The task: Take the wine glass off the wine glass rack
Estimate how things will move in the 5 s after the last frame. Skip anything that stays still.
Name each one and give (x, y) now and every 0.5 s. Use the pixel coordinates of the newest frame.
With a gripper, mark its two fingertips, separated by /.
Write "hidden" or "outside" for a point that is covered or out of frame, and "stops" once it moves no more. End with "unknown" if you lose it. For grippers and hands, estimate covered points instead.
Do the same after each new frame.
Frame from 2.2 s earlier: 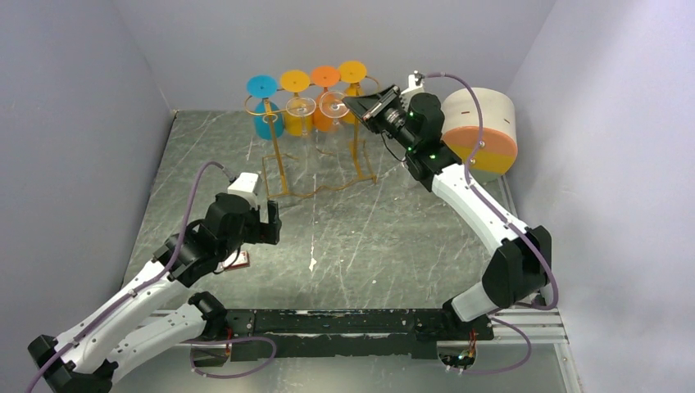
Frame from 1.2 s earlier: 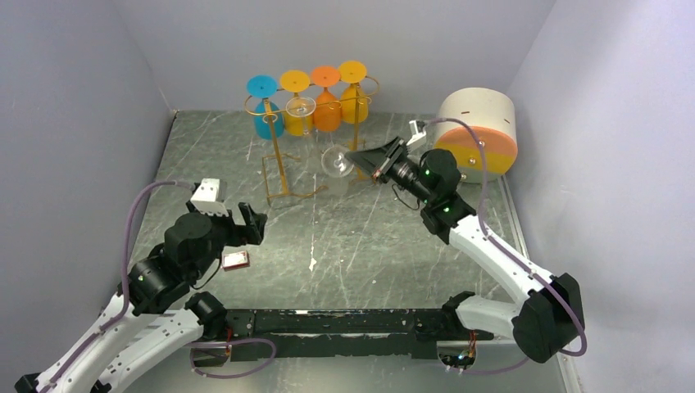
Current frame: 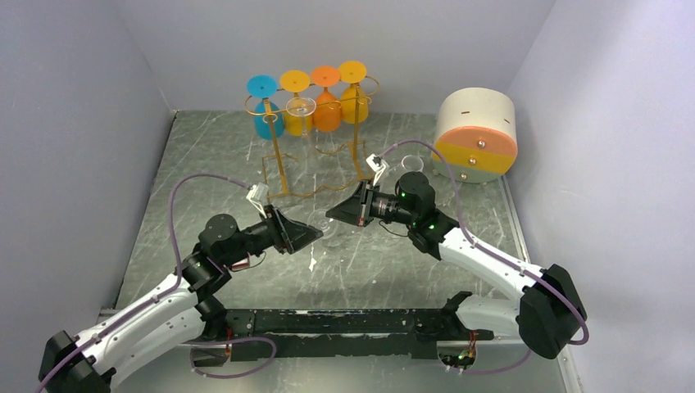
clear wine glass: (333, 231) (332, 231) (329, 228) (320, 225) (331, 229) (340, 232) (342, 232) (345, 233) (347, 234) (353, 229) (379, 216)
robot's left gripper: (314, 228)/(321, 231) (320, 230)/(320, 230) (317, 234)/(317, 234) (312, 254)/(312, 255) (319, 270)/(319, 272) (317, 274)/(317, 275) (318, 278)/(318, 280) (312, 272)/(311, 273) (299, 260)/(301, 269) (284, 235)/(302, 262) (276, 210)/(301, 232)
robot's right gripper: (327, 213)/(327, 213) (326, 217)/(326, 217) (331, 211)/(337, 208) (356, 198)/(372, 198) (358, 203)/(370, 202) (351, 205)/(358, 202) (350, 215)/(353, 211) (349, 213)/(351, 208) (351, 216)/(351, 215) (354, 215)/(355, 214) (371, 215)/(372, 215)

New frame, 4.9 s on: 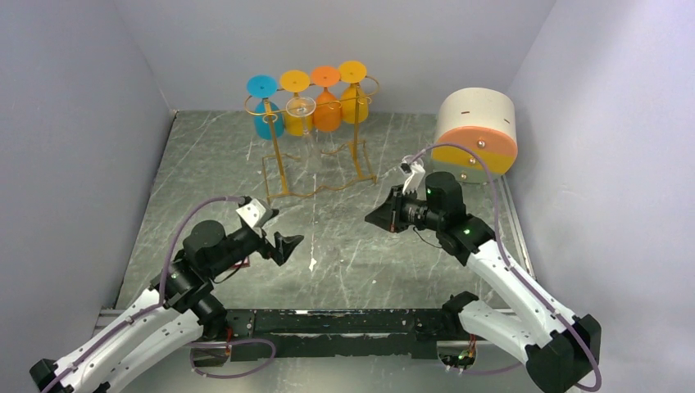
clear wine glass: (375, 218) (407, 203) (421, 197) (433, 189) stops
robot's left gripper: (279, 211)/(302, 234) (247, 208)/(278, 213) (241, 214)/(273, 216) (227, 216)/(259, 213) (237, 221)/(270, 219) (233, 221)/(265, 218) (236, 225)/(268, 221) (238, 225)/(270, 222) (239, 228)/(272, 225) (236, 226)/(268, 222) (226, 225)/(258, 218)
robot's right gripper: (367, 217)/(368, 217) (403, 199)/(404, 199) (420, 195)/(421, 195) (435, 182)/(436, 182) (432, 175)/(433, 176) (428, 172)/(432, 172) (427, 168)/(433, 169) (413, 151)/(425, 152) (358, 171)/(366, 172) (311, 160)/(326, 157) (300, 136)/(333, 132)

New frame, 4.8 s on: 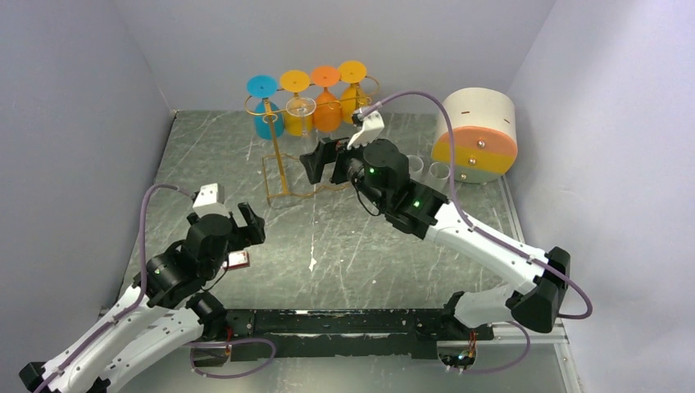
robot's right gripper: (302, 154)/(335, 147) (298, 123)/(326, 125) (304, 109)/(322, 114) (307, 105)/(318, 108) (310, 103)/(317, 105) (306, 104)/(313, 107) (309, 104)/(312, 105) (310, 103)/(312, 103) (312, 102)/(313, 102) (307, 101)/(308, 102) (307, 113)/(308, 114)

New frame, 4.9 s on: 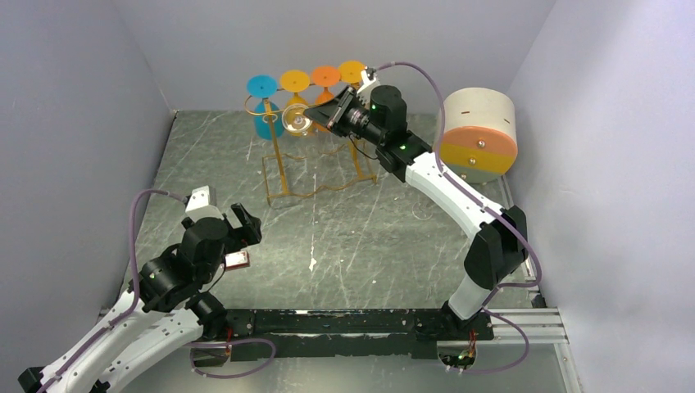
clear wine glass: (305, 142) (313, 162) (318, 206) (323, 216) (327, 224) (330, 227) (330, 229) (330, 230) (330, 227) (321, 222) (324, 219)
robot's left gripper: (226, 228)/(257, 219) (226, 228)/(258, 219) (231, 226)/(262, 219) (266, 215)/(289, 213) (302, 212)/(317, 214) (319, 222)/(322, 223) (321, 225)/(322, 226) (319, 230)/(320, 231) (325, 233)/(326, 233) (317, 244)/(318, 245) (321, 259)/(321, 260)
robot's right gripper: (306, 112)/(307, 112) (317, 133)/(318, 133) (316, 188)/(317, 188) (323, 199)/(324, 199) (324, 204)/(325, 204) (326, 206)/(327, 206) (327, 214)/(327, 213) (326, 222)/(326, 221) (329, 224)/(329, 222) (343, 207)/(357, 192) (353, 195)/(377, 185)

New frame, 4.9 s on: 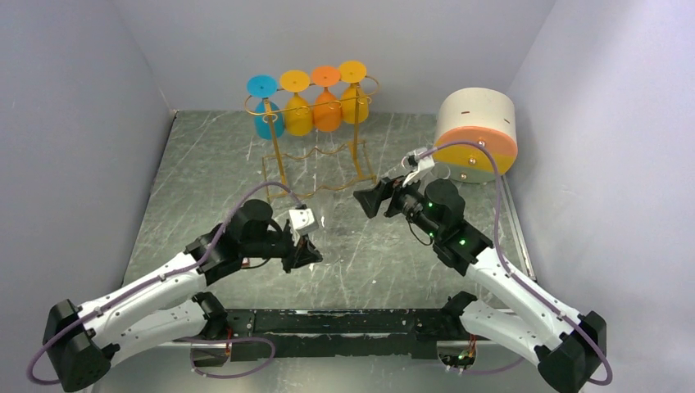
clear wine glass: (324, 218) (327, 226) (330, 234) (327, 240) (328, 240) (329, 239) (330, 238) (331, 240) (335, 246) (340, 237) (364, 221)
robot's left gripper: (322, 257)/(322, 258) (317, 269)/(317, 270) (313, 279)/(313, 280) (303, 289)/(303, 291) (300, 290)/(300, 292) (299, 286)/(299, 288) (296, 279)/(296, 280) (290, 271)/(290, 273) (292, 250)/(290, 287) (298, 254)/(294, 294) (288, 229)/(301, 265)
robot's right gripper: (355, 192)/(379, 183) (342, 202)/(361, 190) (334, 212)/(345, 199) (334, 221)/(336, 215) (334, 221)/(334, 217) (337, 224)/(336, 217) (339, 224)/(338, 216) (341, 225)/(341, 225) (341, 234)/(341, 233) (345, 227)/(345, 226) (357, 222)/(358, 222)

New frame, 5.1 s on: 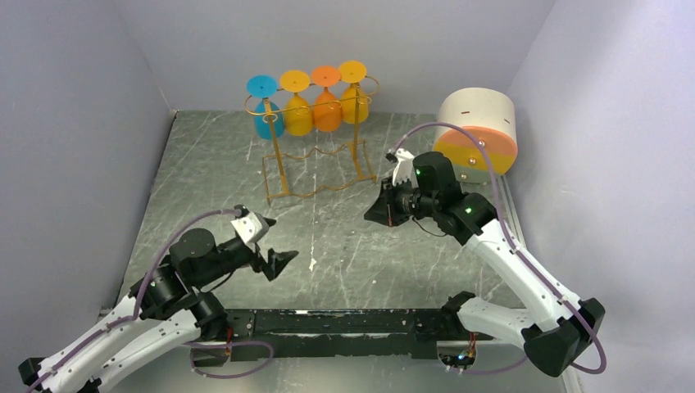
clear wine glass: (372, 217) (407, 195) (425, 196) (448, 202) (456, 201) stops
robot's left gripper: (276, 221)/(298, 249) (243, 219)/(274, 225) (240, 225)/(272, 227) (234, 226)/(267, 225) (233, 225)/(265, 225) (233, 226)/(265, 225) (235, 226)/(267, 225) (236, 227)/(268, 225) (237, 227)/(269, 225) (246, 226)/(278, 222) (250, 209)/(277, 207)
robot's right gripper: (367, 215)/(368, 215) (408, 197)/(410, 197) (417, 201)/(418, 201) (443, 200)/(445, 200) (453, 192)/(454, 192) (451, 190)/(453, 190) (448, 188)/(456, 190) (448, 179)/(460, 182) (433, 162)/(449, 166) (362, 194)/(376, 189) (344, 227)/(359, 222)

